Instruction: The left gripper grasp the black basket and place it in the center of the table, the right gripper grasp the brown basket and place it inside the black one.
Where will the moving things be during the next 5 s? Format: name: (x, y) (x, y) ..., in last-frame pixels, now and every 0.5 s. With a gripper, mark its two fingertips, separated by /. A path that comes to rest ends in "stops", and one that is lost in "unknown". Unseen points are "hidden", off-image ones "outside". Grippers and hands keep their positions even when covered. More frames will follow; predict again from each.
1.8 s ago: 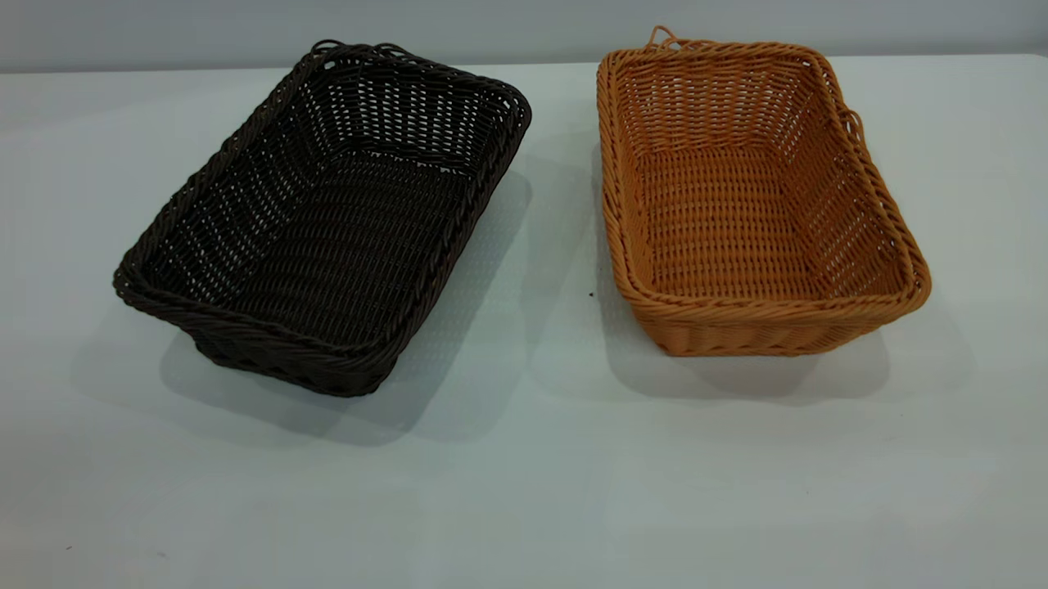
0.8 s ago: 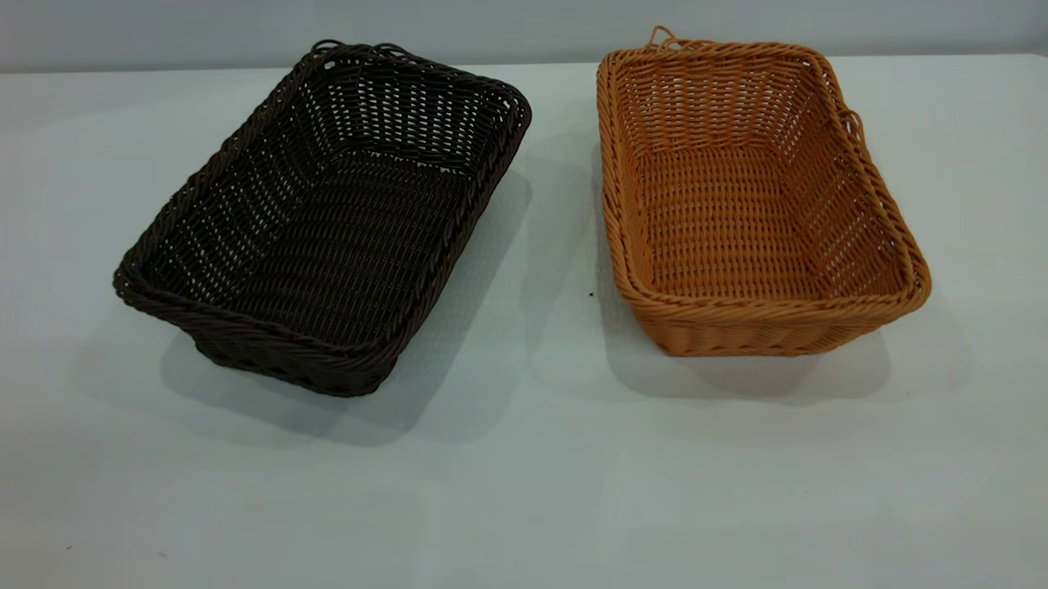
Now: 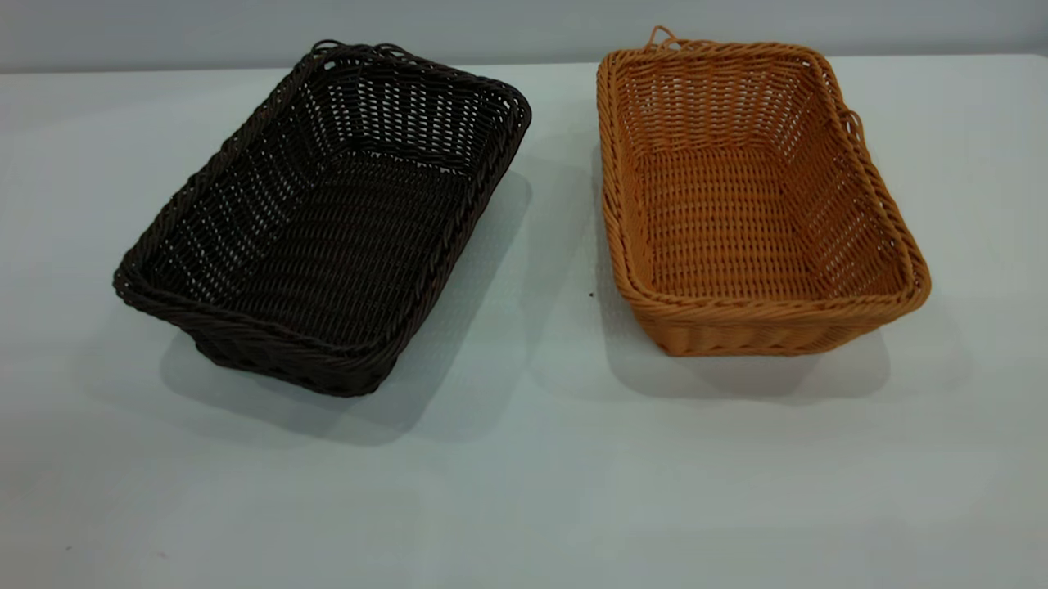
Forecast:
black wicker basket: (327, 221) (327, 221) (327, 221) (327, 221) (327, 221) (327, 221) (327, 221) (329, 222) (361, 230) (423, 246) (466, 259)
brown wicker basket: (752, 200) (752, 200) (752, 200) (752, 200) (752, 200) (752, 200) (743, 194) (737, 166) (767, 109) (818, 41) (845, 8)
robot's left gripper: outside outside outside outside outside (101, 136)/(168, 144) (217, 208)/(269, 218) (248, 208)/(255, 210) (263, 204)/(270, 207) (415, 157)/(416, 164) (473, 182)/(473, 189)
robot's right gripper: outside outside (757, 214)/(810, 323) (656, 275)/(697, 359) (721, 297)/(754, 372) (732, 282)/(763, 355) (744, 289)/(769, 345) (755, 302)/(758, 309) (891, 125)/(894, 134) (937, 40)/(939, 50) outside

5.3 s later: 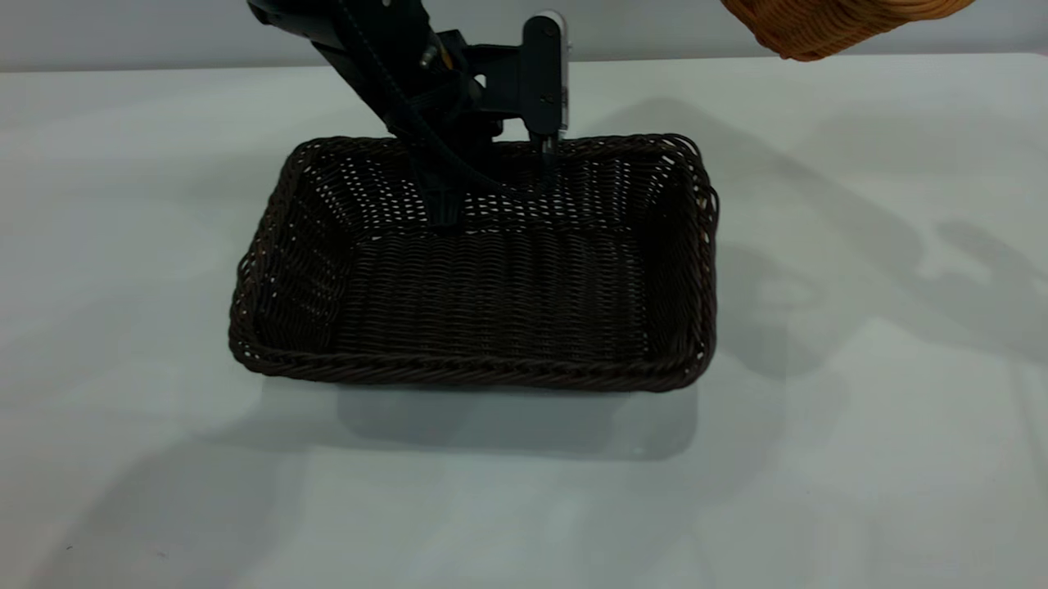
brown wicker basket: (845, 10) (822, 4) (785, 15) (748, 27) (535, 133) (497, 207) (498, 214) (499, 220) stops
robot's left gripper: (494, 182)/(494, 193) (524, 167)/(527, 213) (519, 57)/(523, 108) outside outside stops
robot's right gripper: outside outside outside outside (708, 162)/(714, 167) (697, 212)/(710, 219) (652, 166)/(717, 212) (757, 55)/(824, 81) outside stops

